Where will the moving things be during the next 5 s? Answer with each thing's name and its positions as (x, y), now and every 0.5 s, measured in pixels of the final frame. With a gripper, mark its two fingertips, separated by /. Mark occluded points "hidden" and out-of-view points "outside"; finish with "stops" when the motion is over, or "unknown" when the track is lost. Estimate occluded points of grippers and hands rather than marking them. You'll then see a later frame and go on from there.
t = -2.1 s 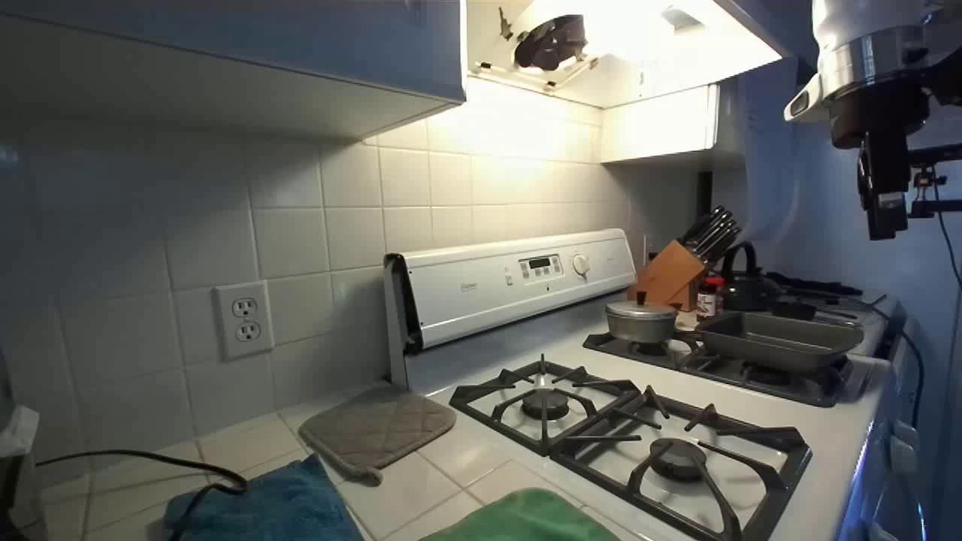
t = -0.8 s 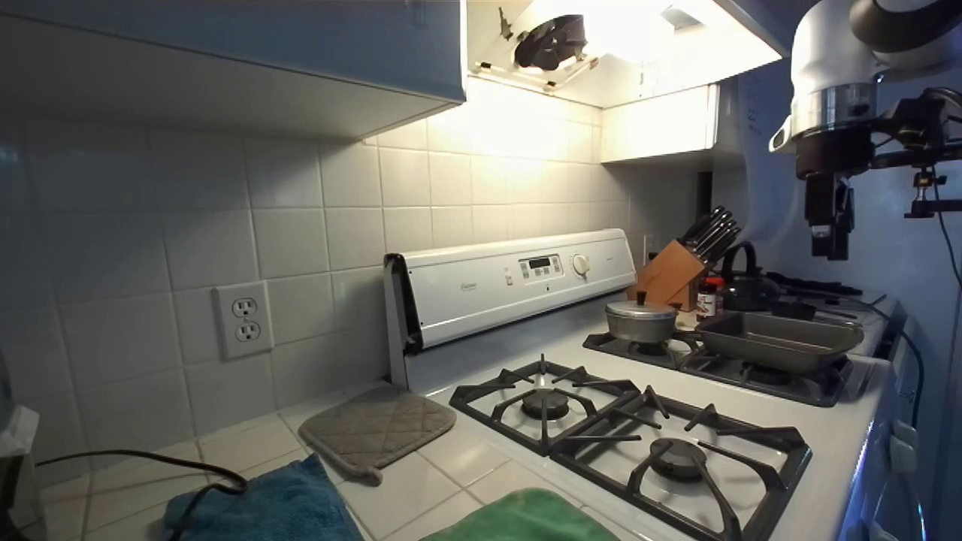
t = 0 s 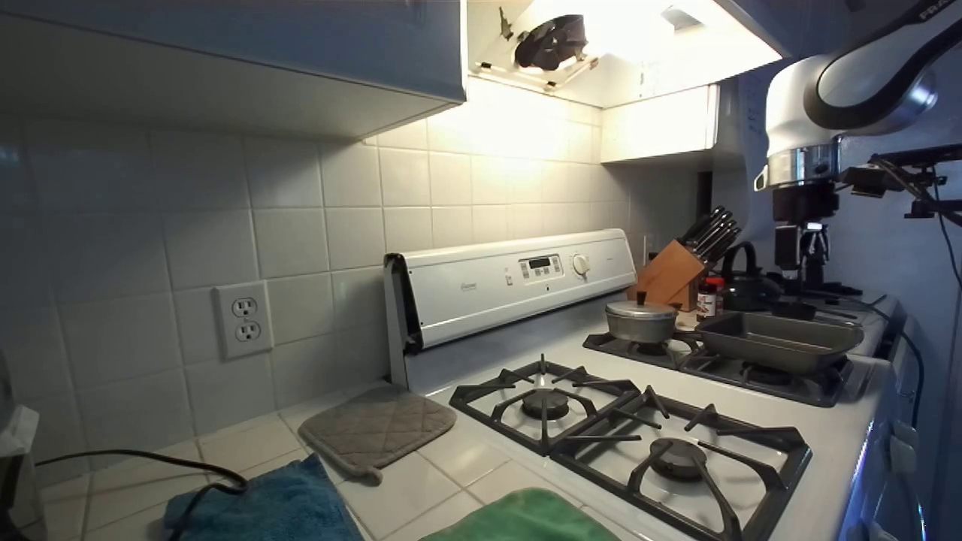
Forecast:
dark rectangular baking pan: (779, 341) (779, 341) (779, 341) (779, 341) (779, 341) (779, 341) (779, 341) (779, 341) (779, 341) (770, 341) (759, 341)
gripper: (815, 289)/(795, 295) (810, 294)/(788, 301) (808, 297)/(788, 304) (794, 307)/(778, 315) (783, 323)/(772, 333) (773, 336)/(765, 347) (768, 345)/(760, 357) (768, 354)/(762, 363) (766, 358)/(762, 364) stops

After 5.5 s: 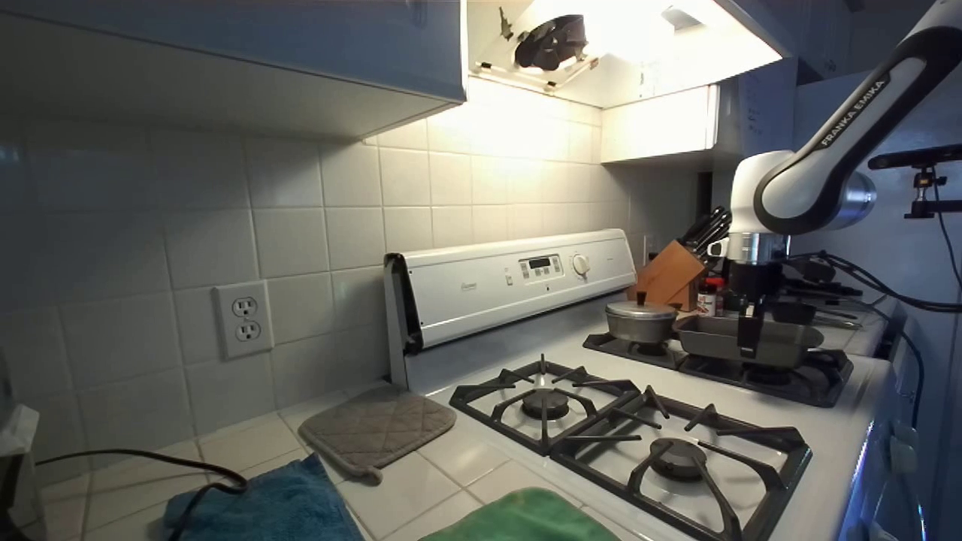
dark rectangular baking pan: (749, 341) (741, 344) (734, 344) (732, 346) (731, 348) (723, 351) (715, 352) (706, 354) (698, 356) (690, 359) (688, 375)
gripper: (749, 361)/(748, 362) (742, 363)/(742, 364) (740, 359)/(740, 361) (743, 358)/(743, 359) (741, 360)/(742, 361) (732, 362)/(733, 364) (726, 364)/(727, 366) (721, 367)/(723, 369) (717, 368)/(718, 370) (716, 372)/(719, 375) (743, 393)/(748, 396)

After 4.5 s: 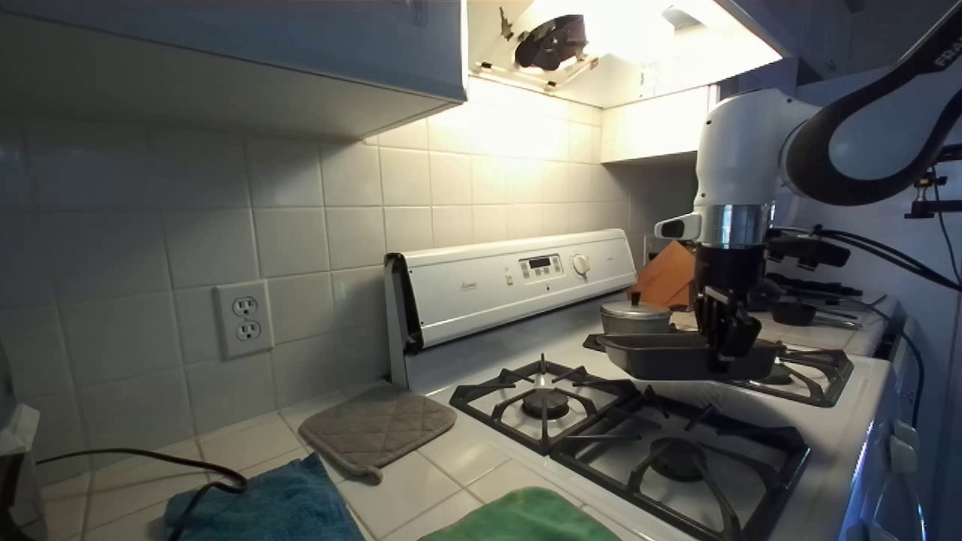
dark rectangular baking pan: (690, 358) (688, 374) (686, 391) (685, 403) (690, 409) (696, 415) (698, 415) stops
gripper: (715, 372)/(718, 374) (741, 392)/(746, 394) (764, 406)/(770, 409) (772, 417)/(779, 419) (779, 423)/(787, 425) (790, 430)/(798, 433) (791, 431)/(798, 433) (792, 432)/(799, 435) (792, 436)/(800, 438) (788, 442)/(795, 444) (776, 447)/(823, 463)

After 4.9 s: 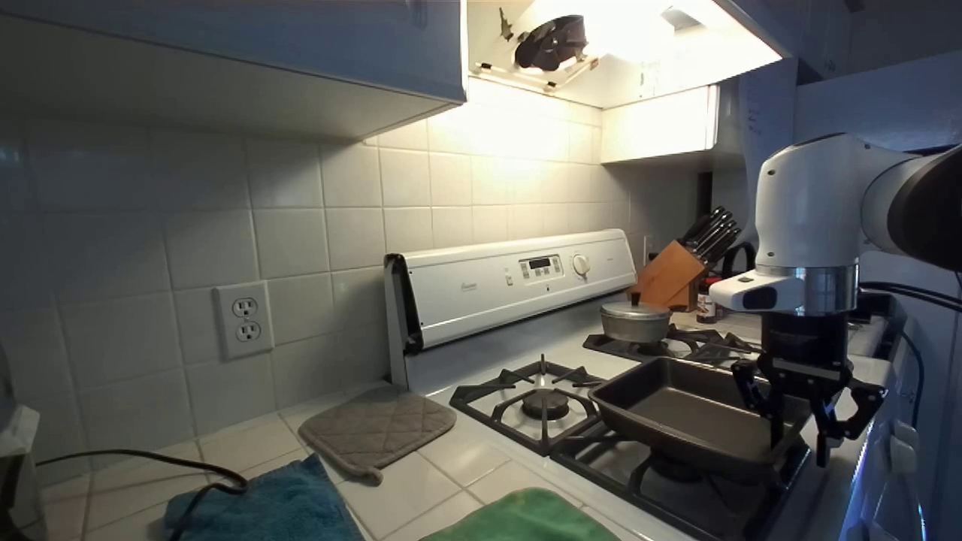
gripper: (779, 448)/(819, 462) (754, 433)/(839, 461) (766, 412)/(858, 432) (758, 365)/(838, 377) (722, 319)/(763, 328) (700, 291)/(707, 298) (699, 294)/(692, 300) (680, 283)/(665, 288) (669, 282)/(644, 285) (661, 282)/(635, 283) (654, 287)/(629, 290)

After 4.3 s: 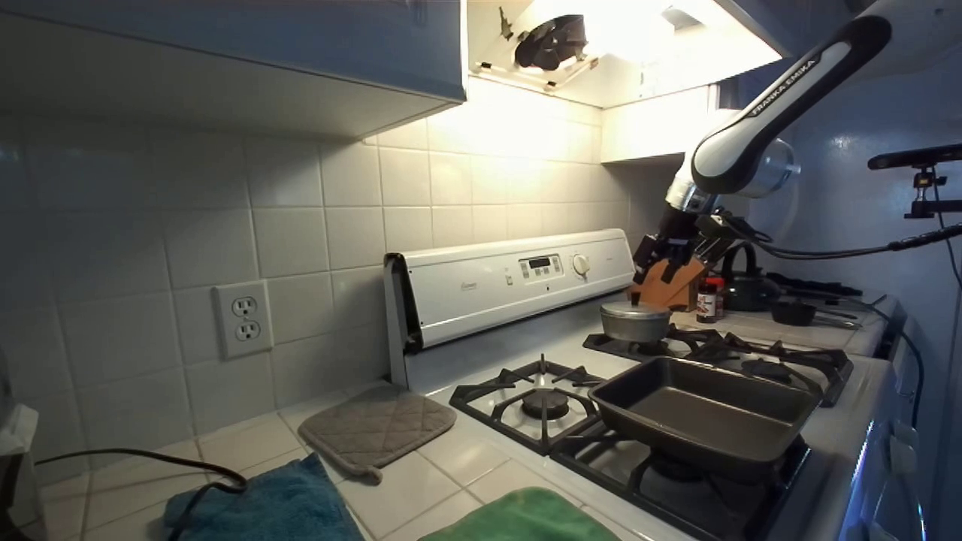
silver pot lid with black knob: (634, 308) (634, 308) (634, 308) (634, 308) (634, 308) (634, 308) (634, 308) (634, 308) (633, 304) (630, 297) (641, 290)
gripper: (665, 283)/(639, 284) (655, 285)/(630, 287) (651, 289)/(627, 293) (649, 291)/(624, 296) (647, 294)/(624, 298) (639, 298)/(628, 299) (641, 297)/(626, 300) (636, 299)/(629, 300) (635, 297)/(628, 298) (632, 286)/(625, 287) (640, 277)/(633, 277)

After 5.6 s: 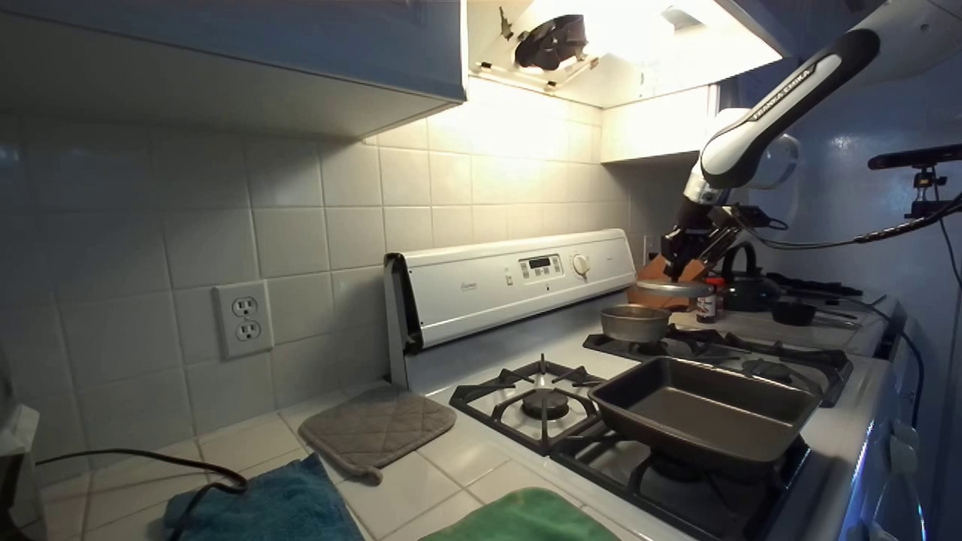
silver pot lid with black knob: (672, 286) (703, 290) (733, 293) (763, 296) (769, 303) (776, 310) (782, 317) (782, 324) stops
gripper: (676, 275)/(668, 276) (705, 278)/(696, 278) (738, 281)/(728, 280) (768, 284)/(757, 283) (779, 289)/(767, 288) (781, 300)/(769, 299) (788, 306)/(776, 305) (788, 312)/(777, 311) (786, 315)/(775, 315) (786, 316)/(770, 315) (792, 313)/(755, 310)

